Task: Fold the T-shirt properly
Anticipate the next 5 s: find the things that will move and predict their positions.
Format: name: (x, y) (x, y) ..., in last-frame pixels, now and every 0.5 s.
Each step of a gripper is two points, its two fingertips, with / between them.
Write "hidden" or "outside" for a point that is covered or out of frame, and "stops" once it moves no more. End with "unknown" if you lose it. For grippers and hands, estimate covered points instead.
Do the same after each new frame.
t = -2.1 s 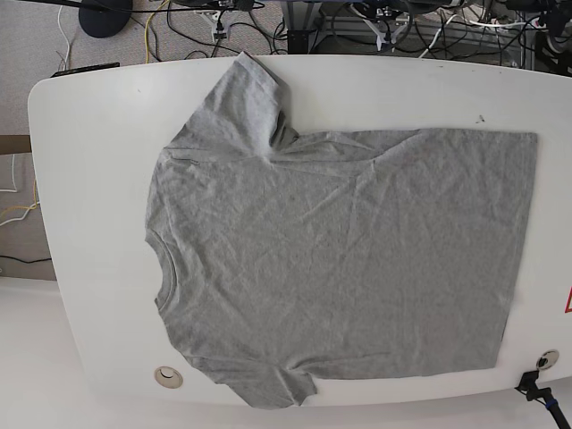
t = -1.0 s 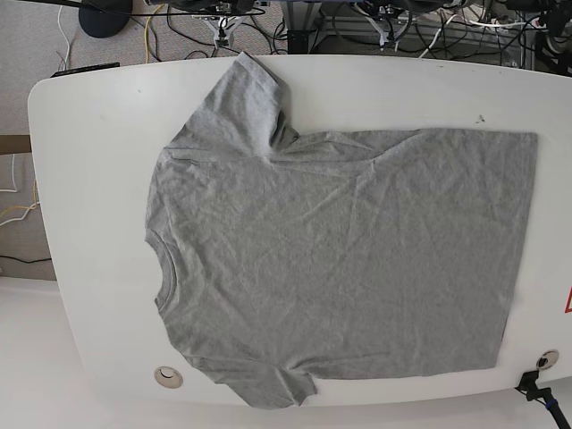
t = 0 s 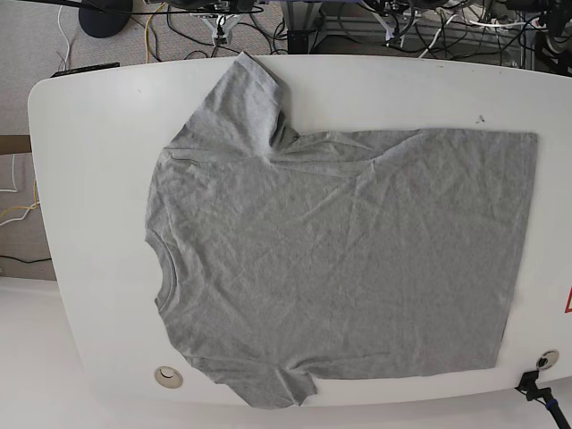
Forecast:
robot's left gripper: (392, 15)/(387, 14) (392, 12)/(387, 12) (393, 14)/(388, 13) (395, 14)/(390, 14) (395, 15)/(390, 14) (395, 14)/(390, 14) (395, 13)/(386, 12) (394, 17)/(385, 16) (395, 13)/(386, 12) outside outside
robot's right gripper: (237, 15)/(233, 15) (238, 15)/(234, 15) (239, 16)/(236, 16) (239, 17)/(235, 17) (239, 18)/(235, 18) (239, 18)/(235, 18) (229, 15)/(225, 15) (229, 9)/(225, 9) (229, 2)/(225, 2) outside outside

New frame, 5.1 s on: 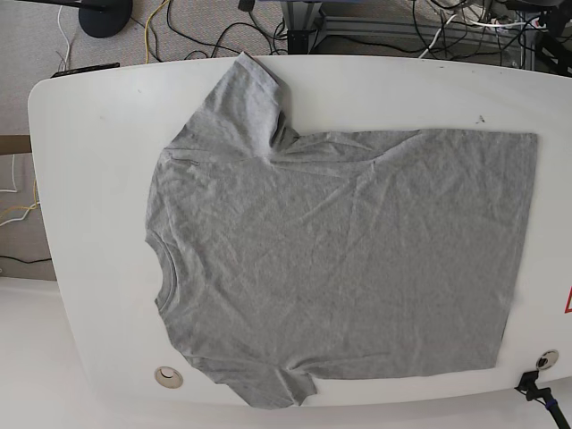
robot's left gripper: outside (437, 12)/(411, 7) (452, 51)/(412, 41) (494, 113)/(449, 110) (531, 129)/(492, 131) (531, 131)/(491, 133) (531, 131)/(491, 133) (531, 132)/(491, 135) (533, 141)/(493, 144) (534, 133)/(499, 139) (548, 139)/(515, 148)
robot's right gripper: outside outside/(203, 1) (216, 46)/(197, 48) (218, 93)/(197, 90) (213, 96)/(200, 88) (222, 83)/(210, 74) (240, 86)/(229, 77) (252, 89)/(241, 80) (249, 81)/(249, 80) stops

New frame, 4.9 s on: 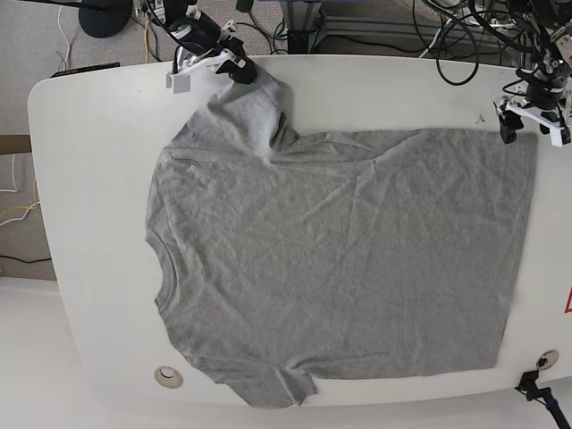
grey T-shirt: (327, 248) (327, 248) (327, 248) (327, 248) (327, 248) (327, 248) (327, 248) (333, 225) (335, 227) (334, 239) (337, 258)
robot's left gripper: (547, 138)/(513, 146) (543, 144)/(510, 153) (538, 151)/(506, 158) (529, 152)/(510, 156) (526, 158)/(513, 160) (528, 164)/(525, 165) (531, 166)/(530, 166) (525, 118)/(525, 118) (540, 151)/(539, 151) (543, 183)/(542, 183) (542, 197)/(541, 197)
robot's right gripper: (250, 84)/(249, 84) (250, 83)/(250, 83) (252, 85)/(252, 84) (252, 85)/(252, 84) (252, 85)/(252, 84) (253, 86)/(252, 86) (252, 88)/(251, 88) (233, 59)/(233, 59) (225, 116)/(224, 116) (222, 191)/(222, 191) (212, 254)/(212, 254)

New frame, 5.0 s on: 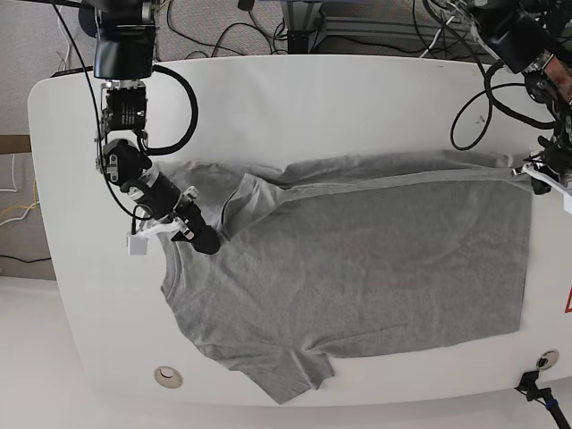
grey T-shirt: (337, 258) (338, 262) (337, 269) (338, 272) (338, 273) (338, 273) (338, 273) (338, 273) (338, 273) (332, 272) (331, 271)
robot's left gripper: (542, 197)/(541, 197) (527, 214)/(526, 214) (522, 234)/(521, 234) (536, 249)/(535, 249) (537, 253)/(536, 253) outside/(541, 283) (559, 221)/(516, 213) (553, 215)/(511, 208) (552, 213)/(511, 207) (537, 209)/(498, 205) (530, 202)/(492, 200)
robot's right gripper: (212, 254)/(212, 254) (210, 266)/(209, 266) (204, 287)/(204, 287) (199, 294)/(198, 294) (206, 294)/(206, 294) (211, 323)/(187, 305) (167, 230)/(130, 230) (187, 204)/(151, 210) (175, 211)/(173, 211) (164, 213)/(163, 213) (155, 212)/(153, 212)

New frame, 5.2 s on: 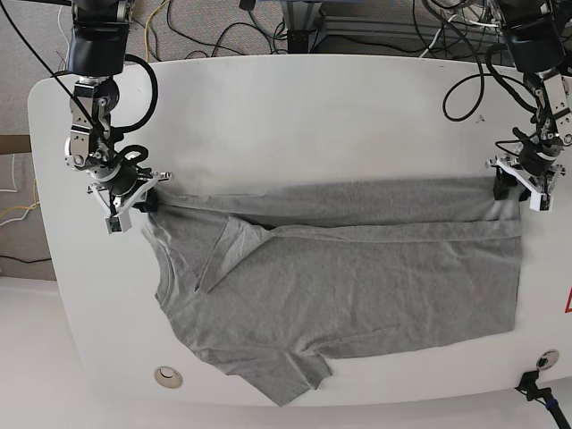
grey T-shirt: (330, 271) (328, 240) (327, 190) (325, 172) stops
robot's left gripper: (519, 202)/(504, 201) (511, 169)/(506, 168) (516, 112)/(511, 110) (511, 93)/(506, 92) (518, 96)/(504, 92) (544, 108)/(506, 94) outside/(537, 193) (549, 245)/(514, 246) (547, 250)/(514, 255) (539, 242)/(505, 247) (514, 251)/(497, 253)
robot's right gripper: (151, 212)/(150, 212) (144, 178)/(142, 178) (150, 104)/(148, 104) (147, 89)/(145, 90) (149, 90)/(140, 92) (138, 106)/(110, 112) (144, 174)/(116, 179) (175, 244)/(149, 248) (173, 251)/(148, 253) (165, 250)/(140, 252) (167, 247)/(141, 250)

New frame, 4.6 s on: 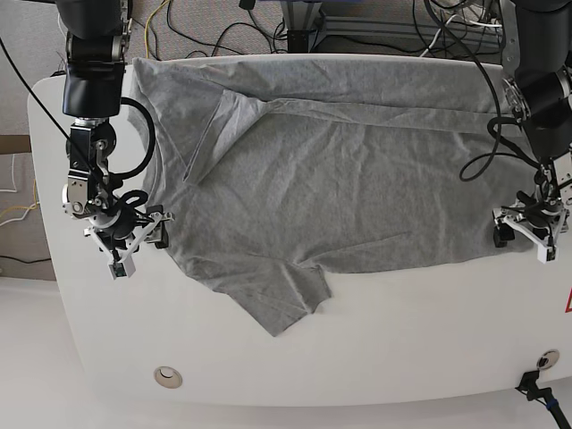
robot's left gripper: (535, 245)/(502, 249) (511, 251)/(500, 252) (514, 246)/(505, 247) (515, 246)/(506, 247) (520, 243)/(511, 245) (522, 241)/(513, 242) (532, 252)/(523, 252) (539, 252)/(515, 253) (536, 241)/(499, 247) (507, 254)/(491, 256) (503, 264)/(502, 264)
robot's right gripper: (165, 250)/(140, 252) (167, 247)/(142, 250) (165, 284)/(145, 283) (188, 273)/(156, 269) (216, 277)/(190, 273) (204, 272)/(202, 272) (188, 292)/(186, 292) (191, 286)/(189, 286) (191, 283)/(189, 283) (188, 272)/(186, 272) (188, 272)/(186, 272)

